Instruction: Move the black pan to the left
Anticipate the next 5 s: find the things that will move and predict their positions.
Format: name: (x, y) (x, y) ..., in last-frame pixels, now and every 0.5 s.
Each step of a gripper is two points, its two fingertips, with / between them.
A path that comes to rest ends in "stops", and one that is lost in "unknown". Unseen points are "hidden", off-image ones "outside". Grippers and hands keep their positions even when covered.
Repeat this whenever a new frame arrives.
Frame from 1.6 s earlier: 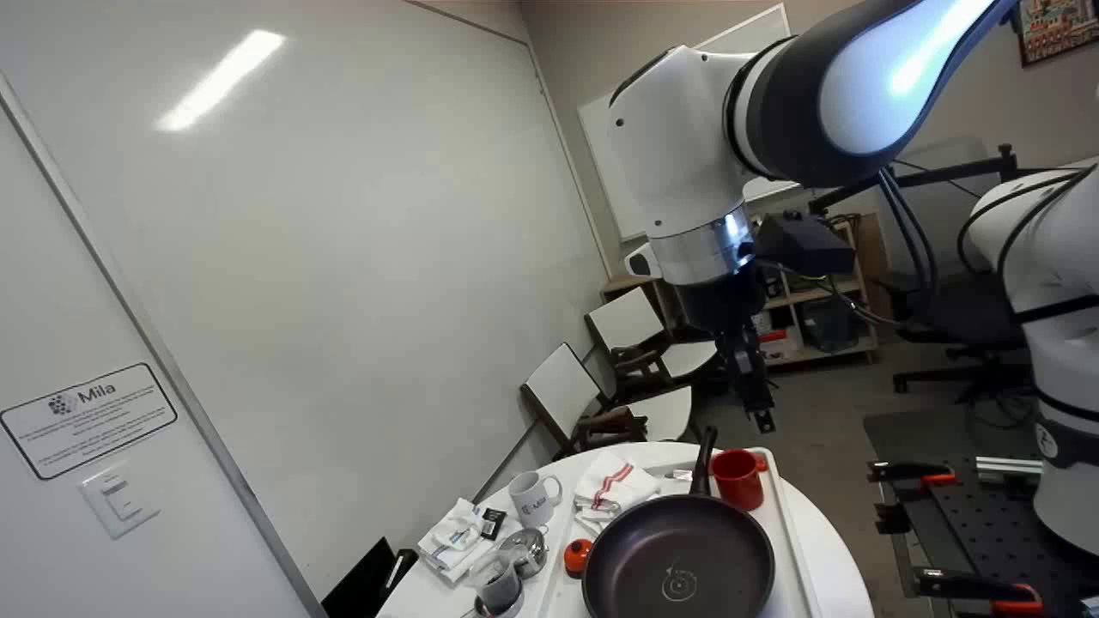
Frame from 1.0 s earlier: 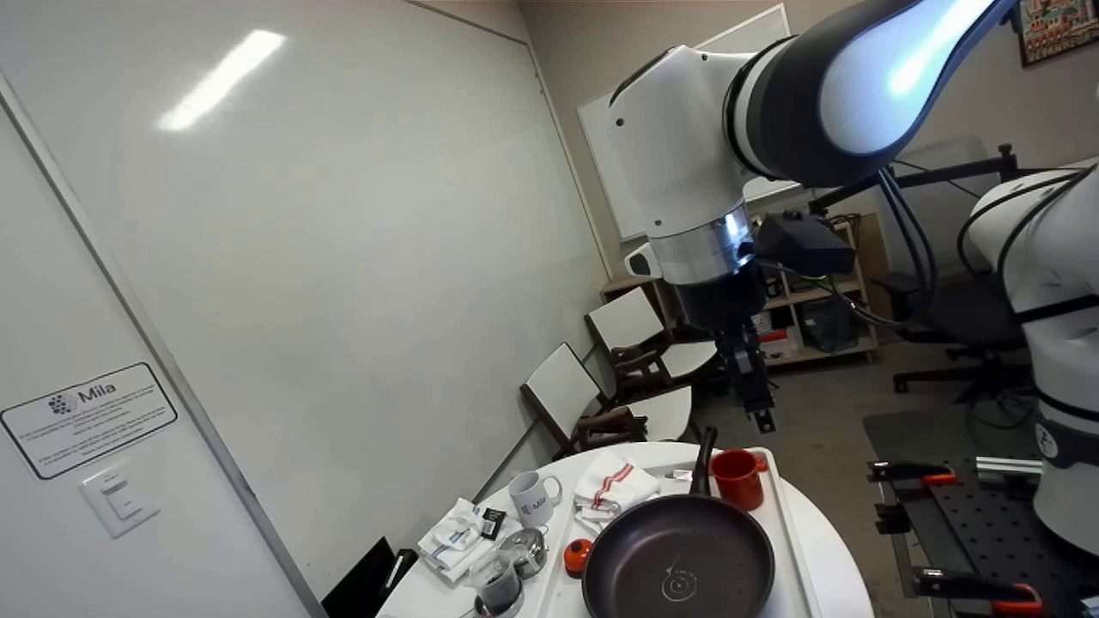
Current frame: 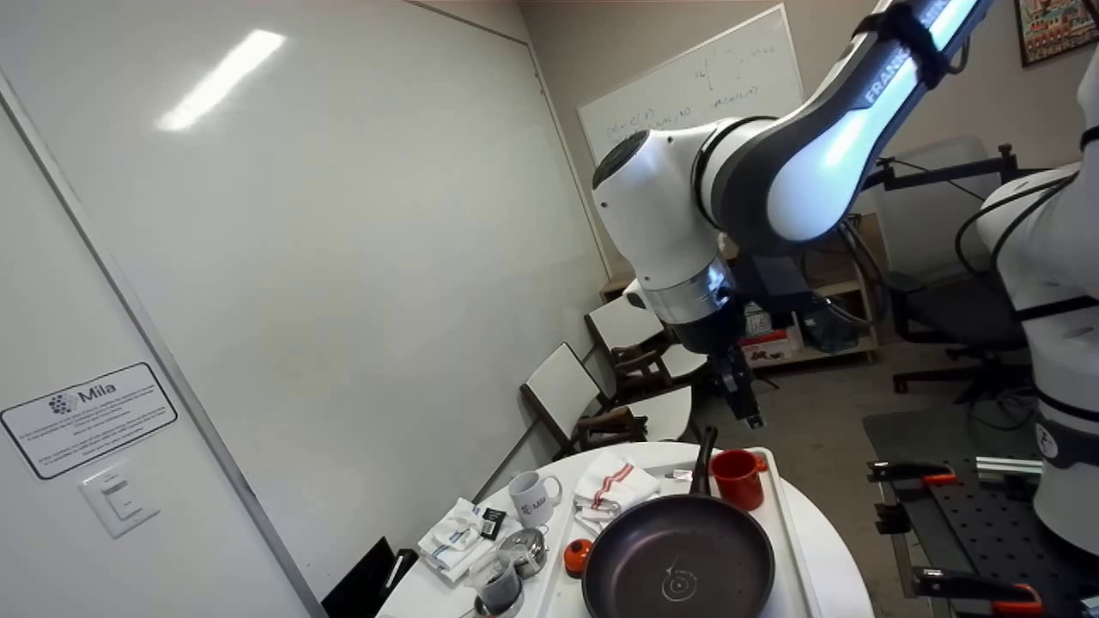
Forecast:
gripper: (739, 375)/(753, 423) (724, 379)/(720, 419) (699, 398)/(681, 432) (693, 418)/(665, 444) (676, 413)/(636, 425) (683, 415)/(639, 420) (684, 415)/(638, 420) (692, 421)/(648, 427) (700, 419)/(659, 422) (713, 421)/(674, 423) (722, 434)/(685, 436)

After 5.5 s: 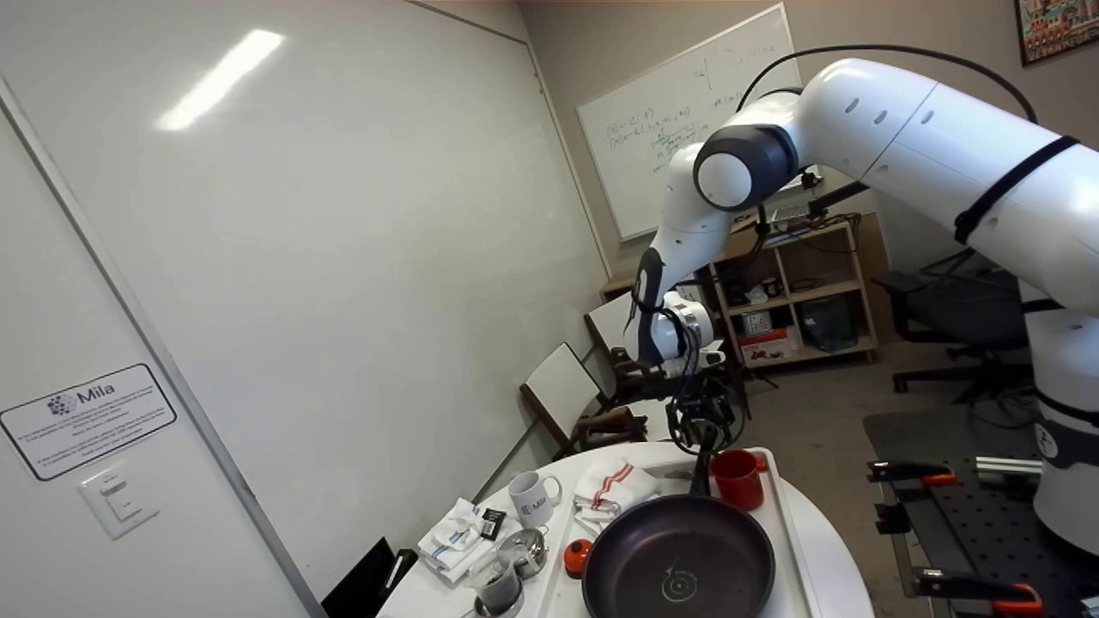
gripper: (728, 443)/(692, 446) (721, 449)/(705, 450) (714, 452)/(714, 452) (710, 454)/(709, 454) (704, 453)/(702, 453) (700, 455)/(696, 456) (707, 451)/(682, 454) (705, 441)/(669, 446) (704, 446)/(677, 449) stops

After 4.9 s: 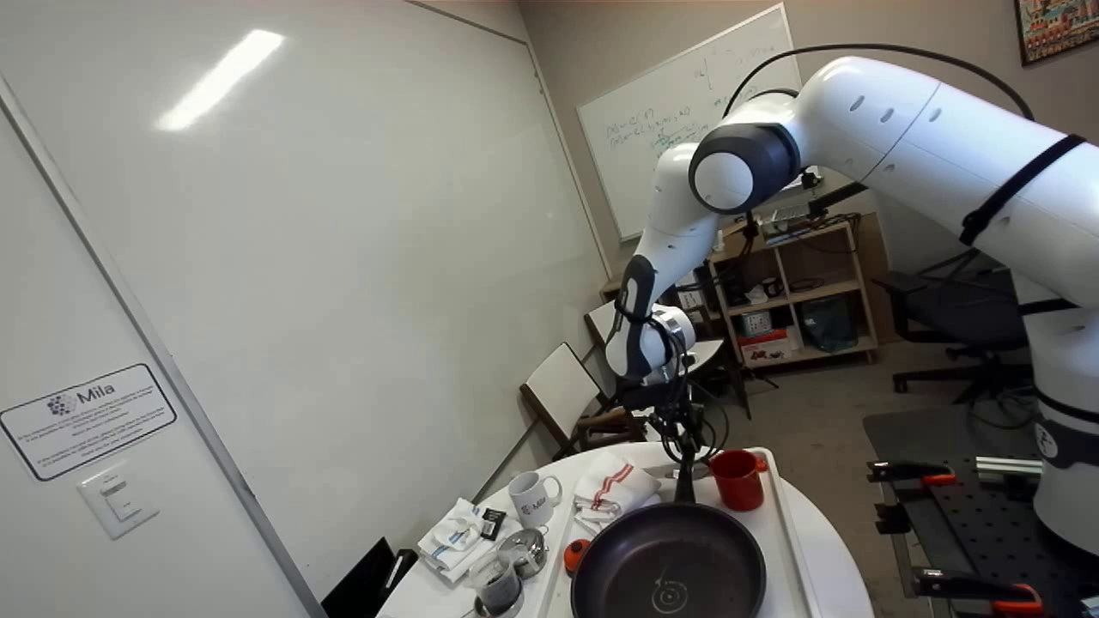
black frying pan: (668, 565) (668, 574) (670, 585) (673, 597) (672, 594) (678, 586) (683, 579) (683, 578) (678, 579) (672, 582) (665, 585)
gripper: (698, 449)/(685, 451) (689, 456)/(676, 459) (681, 465)/(668, 468) (671, 475)/(658, 478) (654, 466)/(641, 471) (640, 456)/(628, 462) (635, 447)/(623, 454) (629, 449)/(616, 456) (621, 454)/(609, 461) (602, 460)/(590, 468) (580, 466)/(568, 475)

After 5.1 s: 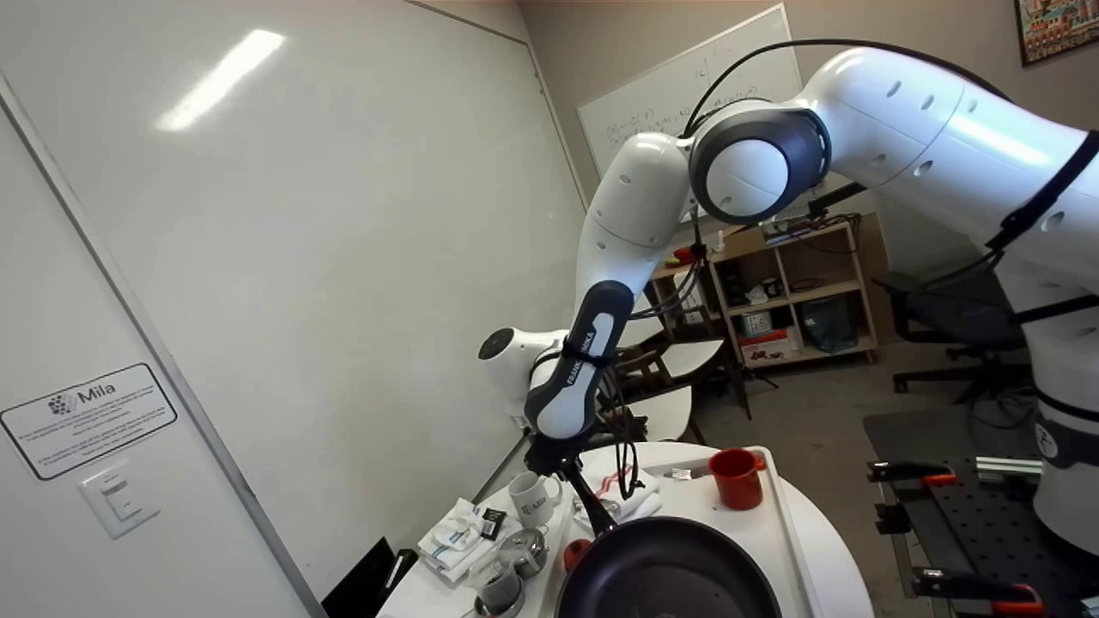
black frying pan: (665, 585) (682, 589) (686, 591) (688, 593) (690, 594) (700, 590) (701, 592) stops
gripper: (577, 467)/(565, 476) (566, 484)/(555, 495) (550, 494)/(539, 506) (532, 515)/(522, 529) (525, 527)/(517, 542) (517, 544)/(510, 561) (506, 565)/(502, 583) (500, 580)/(497, 600) (496, 551)/(493, 599) (497, 519)/(492, 571) (557, 436)/(540, 473)

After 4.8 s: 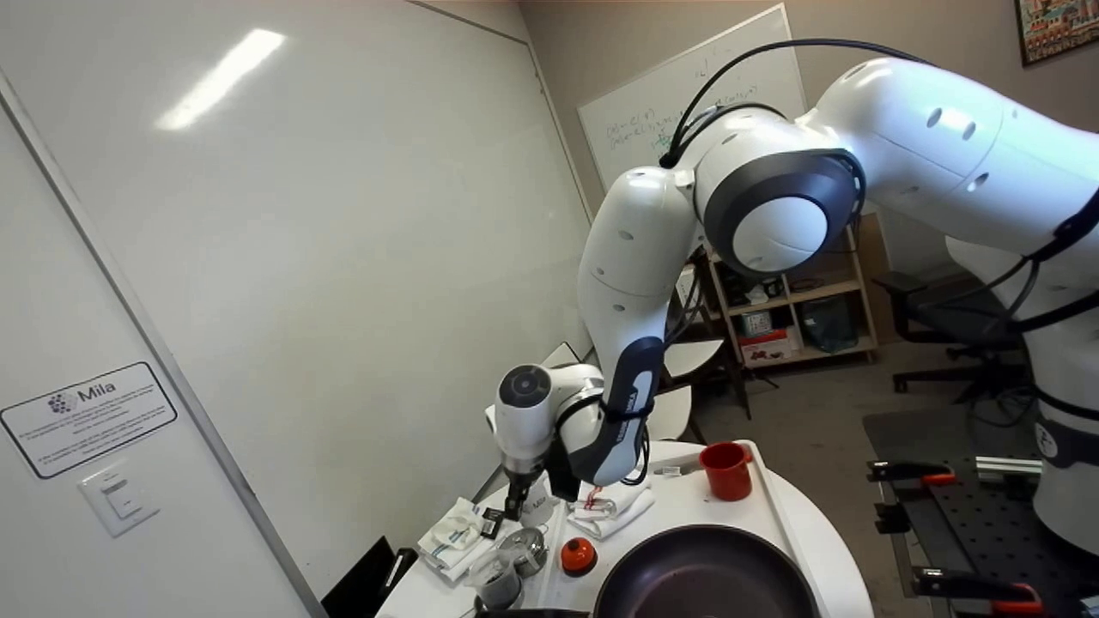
gripper: (528, 471)/(515, 514) (606, 394)/(584, 424) (648, 344)/(626, 375) (655, 324)/(635, 356) (651, 332)/(638, 368) (648, 352)/(644, 389) (646, 370)/(644, 401) (651, 382)/(649, 409) (651, 382)/(648, 410) (653, 382)/(651, 409) (663, 391)/(661, 417)

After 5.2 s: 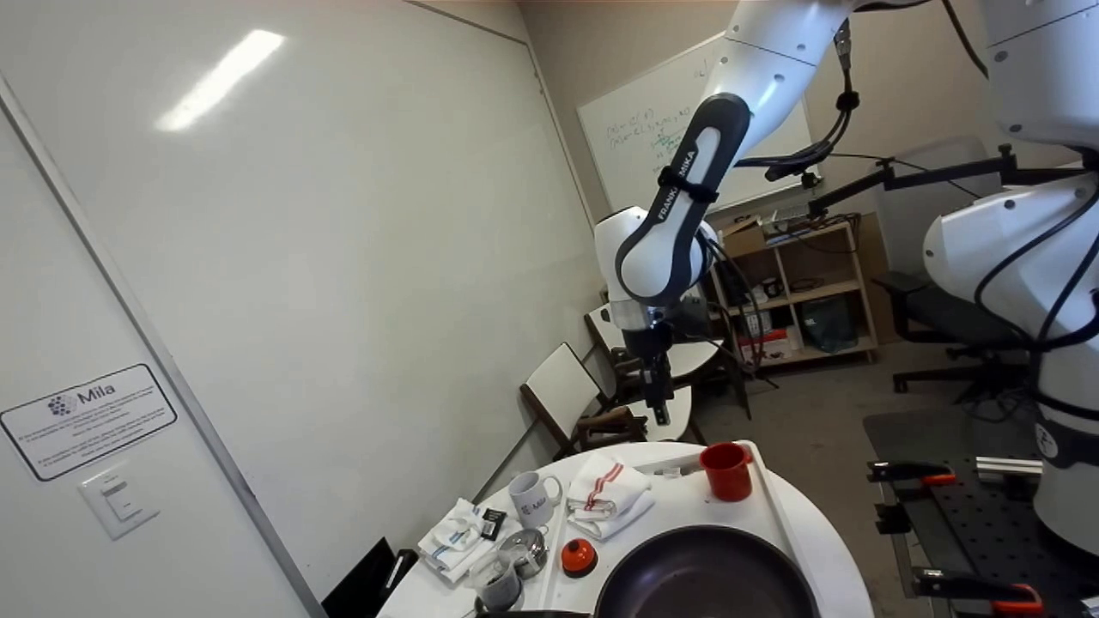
gripper: (667, 399)/(663, 423) (679, 414)/(669, 437) (688, 435)/(676, 459) (672, 480)/(660, 508) (630, 501)/(621, 531) (595, 494)/(588, 523) (572, 496)/(563, 529) (557, 520)/(548, 558) (547, 547)/(538, 591) (542, 570)/outside (541, 585)/outside

